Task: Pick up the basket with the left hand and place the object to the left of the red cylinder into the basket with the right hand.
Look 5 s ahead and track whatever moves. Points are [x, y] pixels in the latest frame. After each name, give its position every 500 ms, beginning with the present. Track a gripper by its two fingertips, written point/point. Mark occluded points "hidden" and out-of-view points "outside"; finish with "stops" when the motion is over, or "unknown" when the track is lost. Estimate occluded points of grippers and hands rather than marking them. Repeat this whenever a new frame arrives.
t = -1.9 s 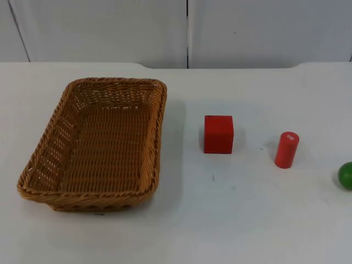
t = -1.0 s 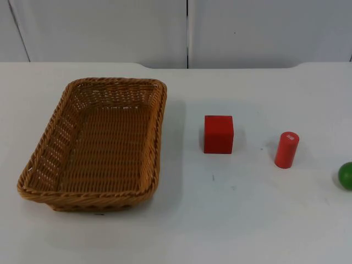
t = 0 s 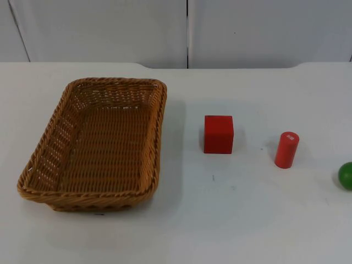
left gripper: outside outside outside outside outside [64, 91]/[0, 100] [75, 83]/[15, 95] [75, 101]/[16, 113] [82, 124]/[28, 131] [78, 132]/[38, 137] [72, 137]/[47, 139]

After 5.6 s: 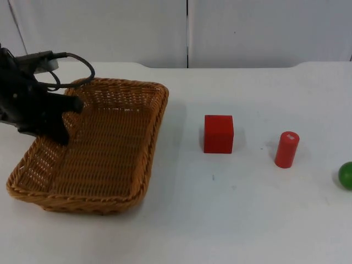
brown wicker basket: [95, 145] [99, 123] [103, 100] [101, 40] [89, 65] [88, 68] [88, 69] [88, 70] [88, 70] [86, 70] [85, 72]
left gripper: [64, 142]/[57, 141] [67, 119]/[59, 118] [69, 96]/[61, 95] [57, 34]/[48, 35] [41, 56]/[32, 56] [40, 59]/[31, 59] [40, 60]/[31, 60] [40, 61]/[31, 61] stops
right gripper: outside outside outside outside outside outside outside outside outside [349, 11]/[351, 0] [257, 56]/[265, 34]

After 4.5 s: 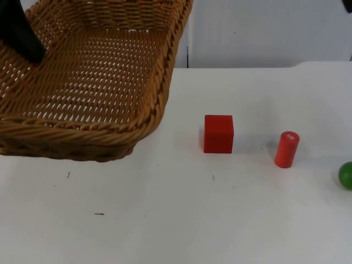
red cube: [218, 134] [218, 134] [218, 134] [218, 134] [218, 134] [218, 135] [217, 137] [233, 108] [253, 71] [273, 34] hidden
right gripper: [349, 11]/[351, 0] [257, 56]/[265, 34] [241, 94]/[248, 67] [232, 126]/[238, 95] [221, 154]/[227, 120] [212, 162]/[220, 129] [218, 159]/[225, 132] [236, 131]/[243, 105] [256, 97]/[263, 71] [276, 63]/[284, 36] outside

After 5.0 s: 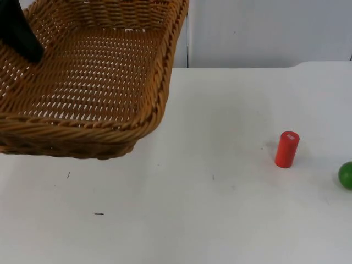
brown wicker basket: [85, 68] [85, 66] [85, 66] [84, 67] [84, 68] [84, 69] [85, 70] [89, 76] [92, 82] [98, 94] [105, 116]
red cube: hidden hidden hidden [121, 5] [123, 22] [125, 40] [127, 55] [130, 61] [133, 67] [136, 80] [141, 105]
left gripper: [38, 60]/[29, 60] [37, 59]/[29, 59] [38, 58]/[29, 58] [39, 57]/[30, 57] [39, 57]/[30, 57] [39, 56]/[30, 56] [40, 57]/[31, 57] [45, 63]/[37, 63] [51, 69]/[42, 68] [59, 82]/[51, 81] [70, 106]/[63, 105]

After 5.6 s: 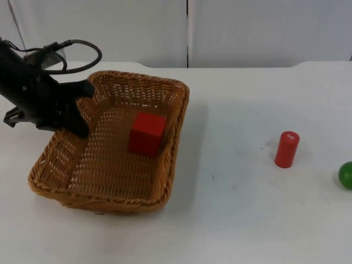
left gripper: [85, 136]/[78, 134] [85, 137]/[78, 136] [87, 136]/[73, 135] [97, 130]/[57, 136] outside outside outside outside outside outside outside

